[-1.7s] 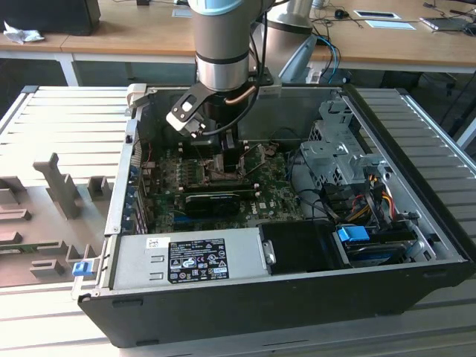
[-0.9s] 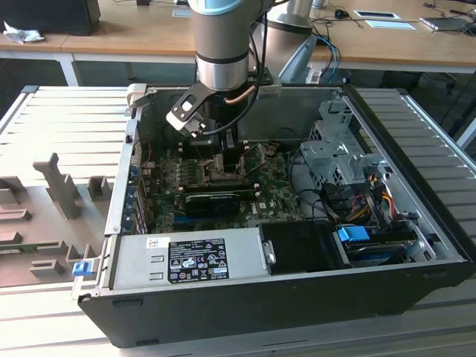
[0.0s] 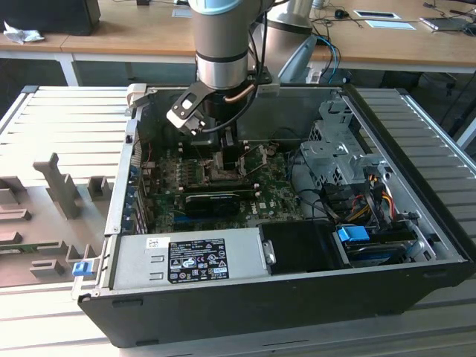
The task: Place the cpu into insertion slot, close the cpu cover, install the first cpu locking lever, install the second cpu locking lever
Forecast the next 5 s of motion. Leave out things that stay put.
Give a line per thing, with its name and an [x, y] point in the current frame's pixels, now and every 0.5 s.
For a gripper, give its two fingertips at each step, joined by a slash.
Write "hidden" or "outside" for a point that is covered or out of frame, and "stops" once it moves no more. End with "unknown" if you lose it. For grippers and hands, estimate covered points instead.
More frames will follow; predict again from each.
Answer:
gripper: [230, 174]/[227, 158] [230, 175]/[227, 160] [229, 176]/[227, 161] [229, 176]/[227, 161] [229, 176]/[227, 160] [227, 179]/[225, 164] [226, 181]/[224, 165] stops

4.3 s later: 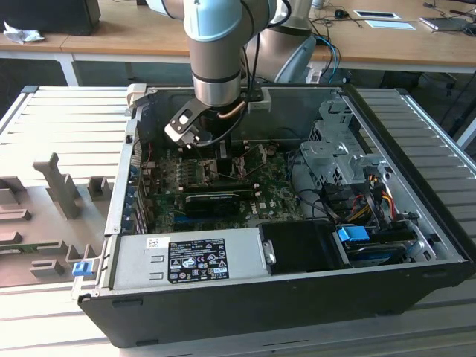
gripper: [225, 183]/[223, 168] [225, 183]/[223, 168] [226, 184]/[223, 166] [226, 182]/[223, 164] [225, 178]/[224, 169] [224, 172]/[224, 171] [225, 170]/[225, 170] [229, 170]/[229, 170] [229, 170]/[229, 170] [229, 166]/[229, 166] [230, 156]/[230, 156]

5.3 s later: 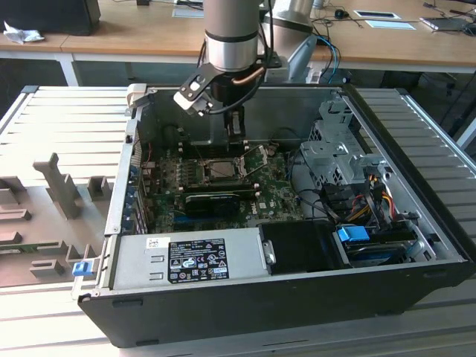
gripper: [235, 155]/[235, 155] [239, 155]/[239, 155] [241, 155]/[241, 155] [244, 155]/[244, 155] [247, 155]/[247, 155] [252, 155]/[252, 155] [254, 155]/[254, 155] [264, 156]/[264, 156] [268, 156]/[268, 156] [275, 156]/[275, 156] [279, 157]/[279, 157]

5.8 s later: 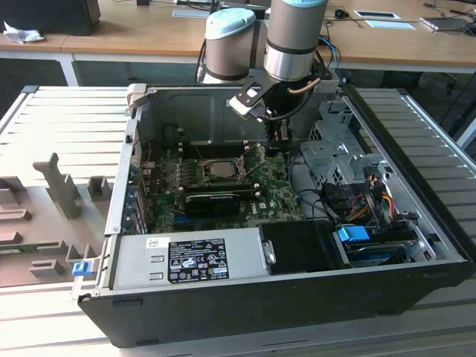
gripper: [273, 159]/[273, 158] [269, 159]/[269, 159] [266, 159]/[266, 159] [265, 159]/[265, 159] stops

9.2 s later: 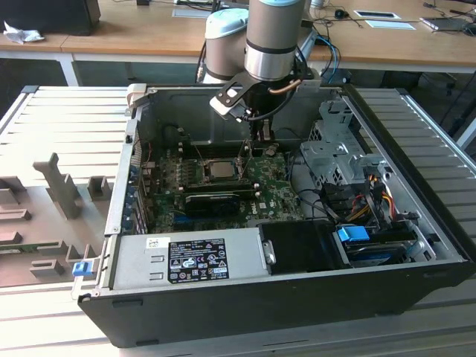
metal CPU cover frame: [245, 157] [244, 157] [243, 157] [242, 157] [233, 163] [223, 169] stops
gripper: [258, 159]/[258, 159] [257, 159]/[257, 159] [255, 160]/[255, 159] [255, 160]/[255, 159] [254, 160]/[254, 159] [242, 161]/[242, 160] [236, 165]/[236, 165] [230, 166]/[230, 166] [226, 166]/[226, 166] [224, 166]/[224, 166] [220, 166]/[220, 166]

